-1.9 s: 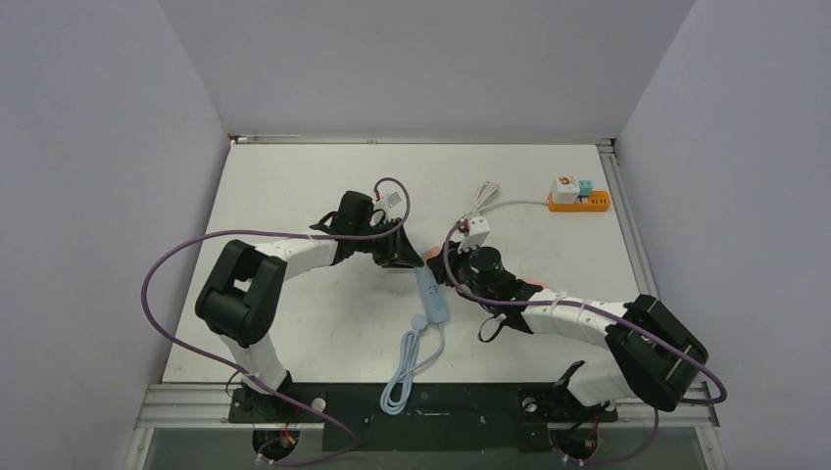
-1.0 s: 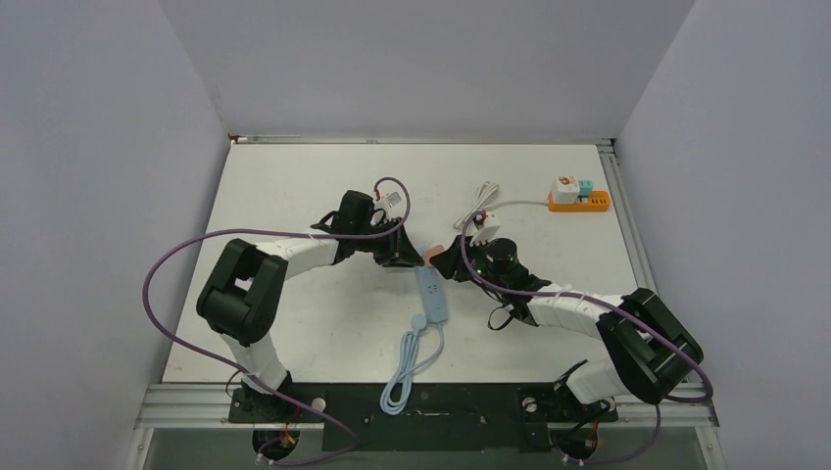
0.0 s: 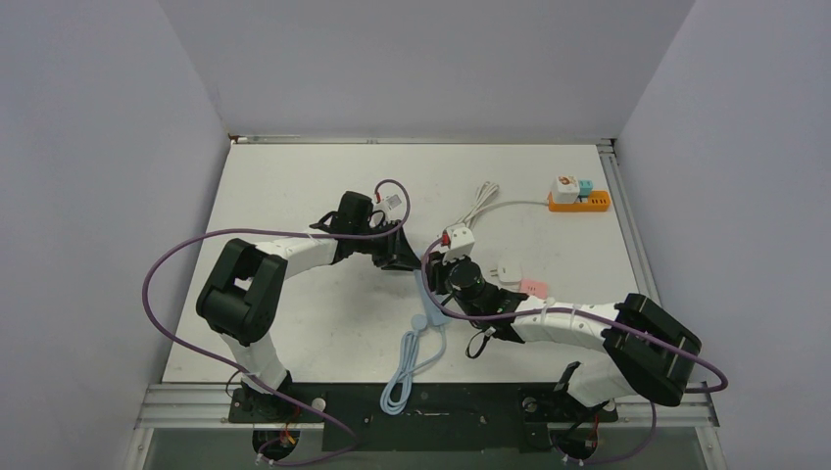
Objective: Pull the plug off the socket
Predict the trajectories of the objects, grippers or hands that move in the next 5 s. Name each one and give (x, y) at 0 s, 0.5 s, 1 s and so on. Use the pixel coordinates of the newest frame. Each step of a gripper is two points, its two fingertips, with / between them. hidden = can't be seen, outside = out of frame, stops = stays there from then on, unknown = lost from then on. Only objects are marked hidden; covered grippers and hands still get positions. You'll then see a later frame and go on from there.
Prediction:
blue power strip: (431, 291) (431, 288) (429, 284) (428, 284) (428, 284) (428, 284) (412, 284) (401, 283) stops
small pink plug: (431, 260) (435, 255) (445, 246) (456, 244) (470, 258) (477, 268) stops
robot's left gripper: (417, 267)/(421, 266) (417, 264)/(421, 263) (414, 264)/(419, 262) (414, 264)/(419, 263) (414, 264)/(419, 263) (414, 264)/(418, 263) (401, 265)/(405, 263) (380, 259)/(396, 255) (348, 227)/(378, 227) (346, 219)/(378, 222) (349, 219)/(381, 222)
robot's right gripper: (426, 264)/(434, 261) (431, 258)/(439, 257) (441, 250)/(448, 249) (449, 247)/(456, 247) (470, 264)/(477, 265) (472, 271)/(482, 273) (470, 265)/(500, 270) (475, 256)/(508, 261) (459, 232)/(493, 236) (453, 224)/(480, 228) (454, 215)/(481, 221)

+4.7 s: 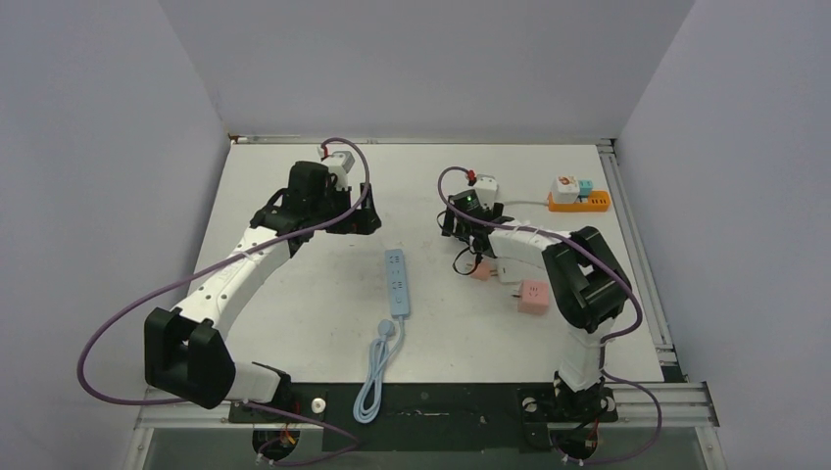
orange power strip: (579, 201) (579, 201) (574, 201) (534, 203) (502, 209) (479, 237) (471, 252) hidden (471, 252) stops
white cube adapter: (565, 190) (565, 190) (560, 190) (518, 193) (490, 205) (472, 241) (465, 257) hidden (464, 257) stops
teal plug: (586, 188) (586, 188) (581, 188) (537, 190) (503, 195) (479, 224) (471, 238) hidden hidden hidden hidden
robot's right gripper: (452, 225)/(479, 230) (454, 211)/(480, 218) (463, 218)/(469, 219) (427, 240)/(434, 240) (424, 283)/(430, 281) (425, 347)/(432, 346) (409, 361)/(446, 353) (450, 245)/(487, 250) (451, 232)/(485, 237) (451, 245)/(485, 250) (451, 248)/(480, 253)

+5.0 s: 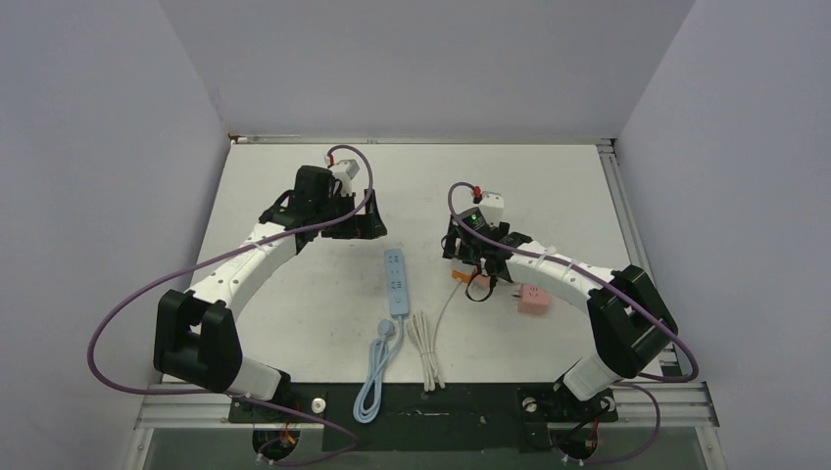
orange power strip: (467, 252) (452, 252) (435, 263) (427, 263) (424, 260) (423, 258) (413, 263) (407, 266) stops
white cube adapter: (462, 257) (451, 256) (442, 269) (439, 271) (438, 269) (436, 267) (428, 275) (422, 280) stops
teal plug: hidden hidden (430, 258) (428, 254) (426, 253) (424, 251) (418, 258) (413, 261) stops
robot's left gripper: (355, 229)/(386, 230) (359, 234)/(389, 234) (379, 250)/(405, 245) (392, 253)/(411, 242) (404, 245)/(414, 236) (411, 241)/(414, 237) (401, 247)/(405, 244) (395, 249)/(400, 246) stops
robot's right gripper: (451, 248)/(480, 253) (438, 250)/(460, 250) (425, 265)/(444, 259) (428, 266)/(445, 258) (427, 264)/(443, 255) (424, 267)/(440, 257) (417, 273)/(434, 264) (410, 276)/(436, 264) (411, 280)/(430, 271) stops

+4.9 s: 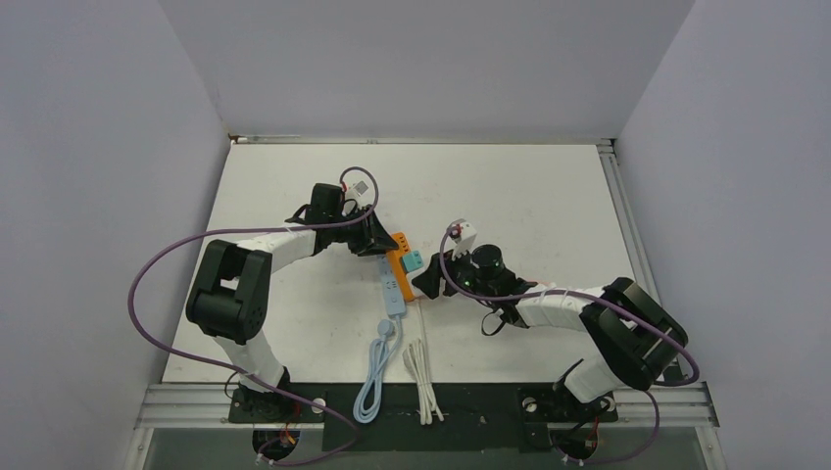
white cube adapter: (422, 280) (423, 280) (422, 283) (435, 282) (464, 274) (464, 276) (465, 279) (465, 279) hidden hidden hidden
robot's right gripper: (414, 280)/(429, 272) (415, 279)/(429, 272) (411, 282)/(428, 272) (425, 275)/(443, 267) (456, 265)/(476, 263) (453, 267)/(473, 265) (449, 266)/(479, 262) (430, 259)/(462, 250) (402, 263)/(427, 253) (391, 268)/(411, 259) (400, 265)/(409, 261)

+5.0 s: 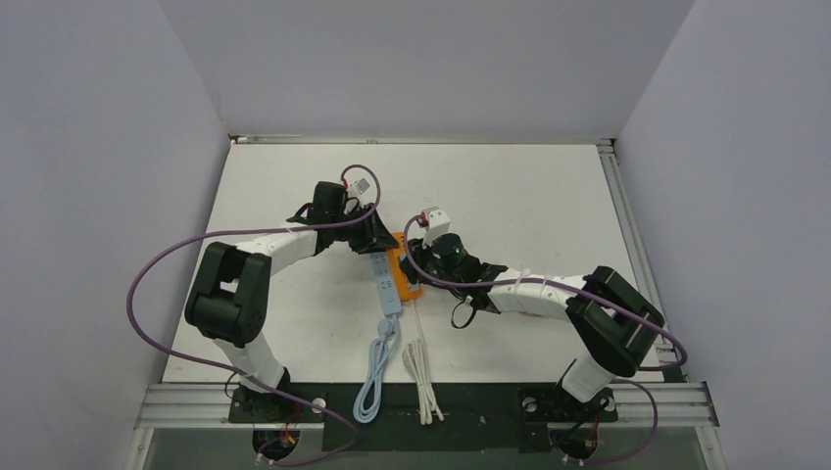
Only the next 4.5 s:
teal plug: (409, 262) (409, 261) (412, 261) (417, 259) (445, 245) (470, 240) (480, 250) (486, 258) stops
robot's left gripper: (393, 247)/(398, 245) (393, 247)/(398, 245) (393, 247)/(399, 245) (393, 247)/(398, 245) (395, 246)/(400, 245) (418, 242)/(423, 241) (406, 249)/(421, 246) (390, 227)/(416, 227) (289, 187)/(322, 178) (252, 232)/(289, 221)
robot's right gripper: (401, 264)/(409, 261) (404, 264)/(411, 261) (405, 264)/(411, 262) (408, 263)/(414, 261) (435, 248)/(443, 246) (474, 242)/(481, 243) (473, 251)/(489, 254) (472, 240)/(502, 245) (506, 209)/(540, 213) (520, 214)/(558, 217)

